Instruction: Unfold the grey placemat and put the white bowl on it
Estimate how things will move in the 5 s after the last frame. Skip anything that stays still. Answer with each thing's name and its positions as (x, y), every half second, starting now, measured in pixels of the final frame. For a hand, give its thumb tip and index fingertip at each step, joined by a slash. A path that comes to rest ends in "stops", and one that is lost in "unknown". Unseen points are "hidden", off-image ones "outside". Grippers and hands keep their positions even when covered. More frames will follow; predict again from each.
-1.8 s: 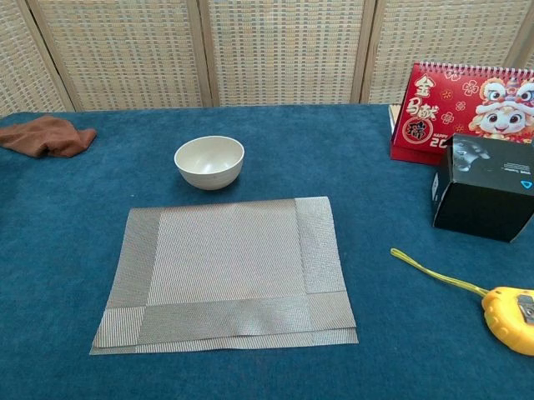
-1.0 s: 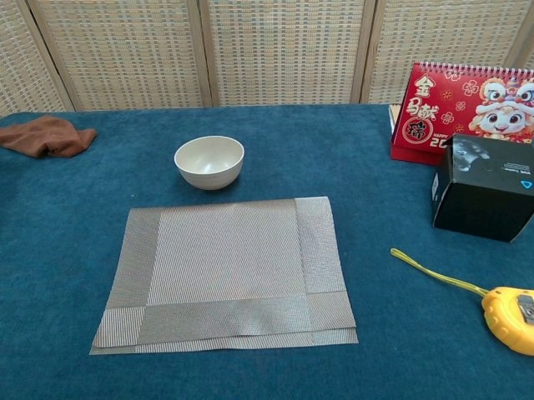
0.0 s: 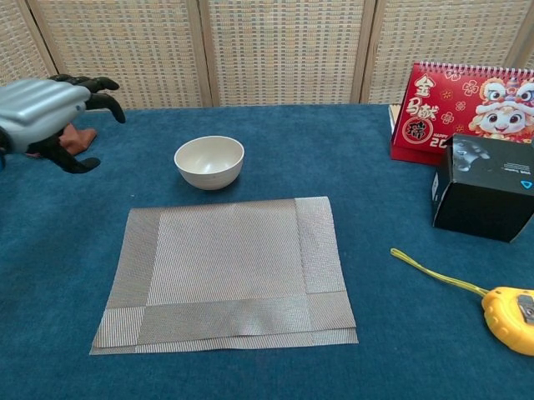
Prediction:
white bowl: (209, 162) (209, 162) (211, 162) (212, 162) (199, 163) (143, 158) (70, 152) (44, 168) (37, 185) (33, 193) (33, 193)
left robot hand: (98, 162)/(123, 121) (147, 174)/(167, 143) (184, 181)/(199, 162) (194, 180)/(204, 168) (174, 169)/(183, 158) (112, 151)/(121, 139) (38, 147)/(47, 134) (10, 171)/(20, 155) (3, 198)/(12, 162) (3, 222)/(32, 164) (50, 304)/(82, 262)

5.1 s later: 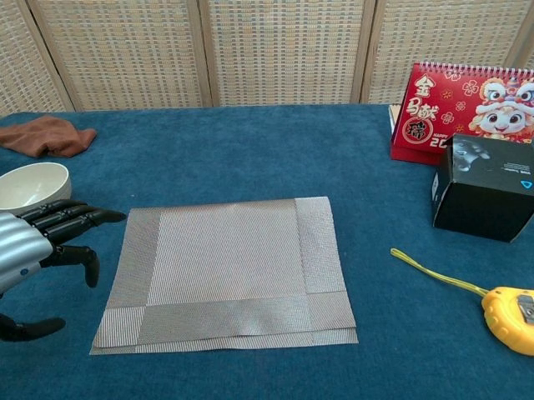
grey woven placemat: (228, 277) (228, 277) (228, 277) (228, 277) (229, 275) (229, 275) (229, 275) (229, 275) (226, 274) (223, 267) (222, 261)
left robot hand: (62, 323)/(92, 284) (69, 348)/(116, 295) (88, 348)/(136, 291) (100, 342)/(143, 292) (111, 330)/(138, 302) (110, 327)/(118, 317) (107, 325)/(110, 319) (109, 318)/(111, 313) (117, 233)/(120, 228) (138, 158)/(141, 152) (149, 122)/(150, 116)

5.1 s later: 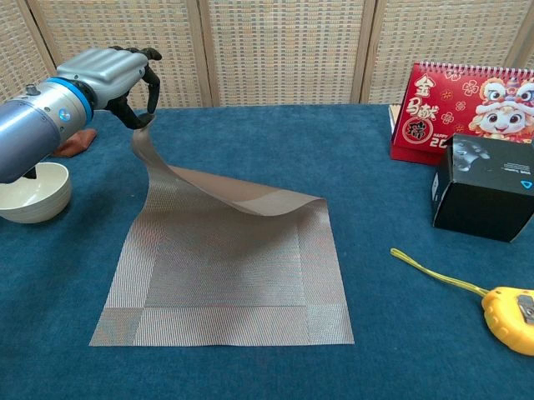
grey woven placemat: (222, 260) (220, 236) (223, 236) (228, 243) (228, 248) stops
left robot hand: (151, 117)/(151, 111) (133, 108)/(134, 102) (139, 105)/(143, 99) (131, 111)/(140, 88) (108, 121)/(124, 50) outside outside outside outside outside outside
right robot hand: outside outside outside outside outside outside outside (518, 323)/(445, 212) (399, 370)/(335, 268) (377, 357)/(322, 266) (355, 351)/(305, 266)

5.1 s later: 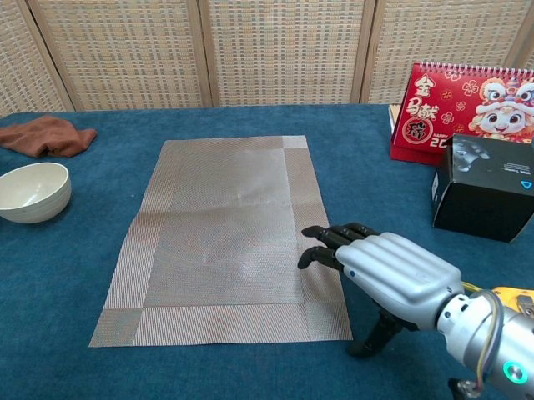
grey woven placemat: (228, 248) (228, 248) (227, 246) (225, 241) (225, 240) (226, 238) (229, 238) (245, 236) (295, 233) (380, 219) (423, 207)
right robot hand: (350, 350)/(301, 266) (335, 344)/(291, 274) (315, 334)/(281, 271) (317, 313)/(299, 271) (329, 304)/(321, 279) (332, 297)/(329, 281) (340, 292)/(335, 275) (369, 262)/(364, 247) (437, 198)/(435, 187) (511, 125)/(508, 113) (532, 93)/(532, 82)

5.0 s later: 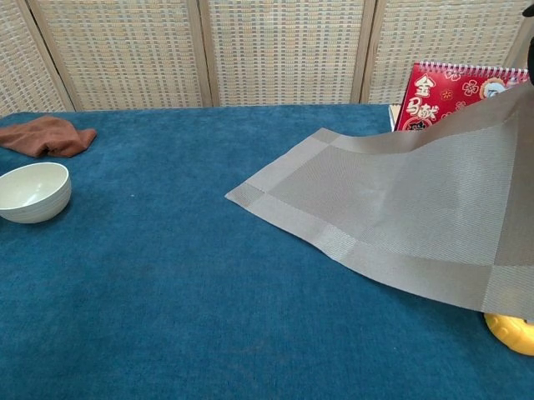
grey woven placemat: (423, 207) (427, 214) (426, 218) (427, 220) (427, 221) (427, 221) (427, 221) (427, 221) (428, 221) (426, 221) (416, 224)
left robot hand: outside outside outside outside (88, 173)/(129, 92) (170, 190)/(210, 123) (201, 199)/(239, 137) (219, 202)/(255, 146) (233, 201)/(267, 154) (251, 189)/(272, 163) (257, 175)/(267, 164)

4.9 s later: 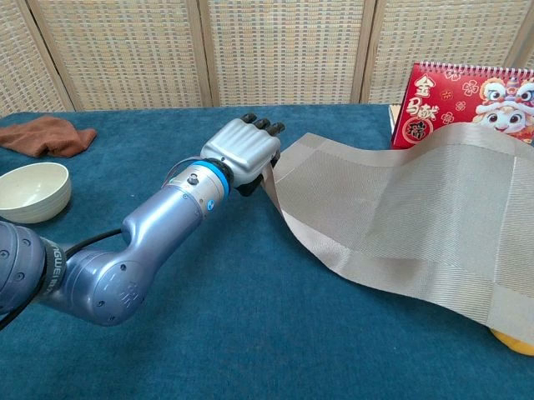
grey woven placemat: (421, 224) (397, 227) (352, 243) (303, 263) (290, 272) (273, 281) (258, 287) (249, 291) stops
left robot hand: (261, 177)/(271, 165) (233, 173)/(242, 164) (181, 196)/(190, 189) (131, 236)/(142, 232) (116, 261)/(127, 260) (89, 279)/(120, 257) (57, 299)/(138, 221) (18, 248)/(79, 162) outside (0, 208)/(6, 138) (0, 211)/(2, 173)

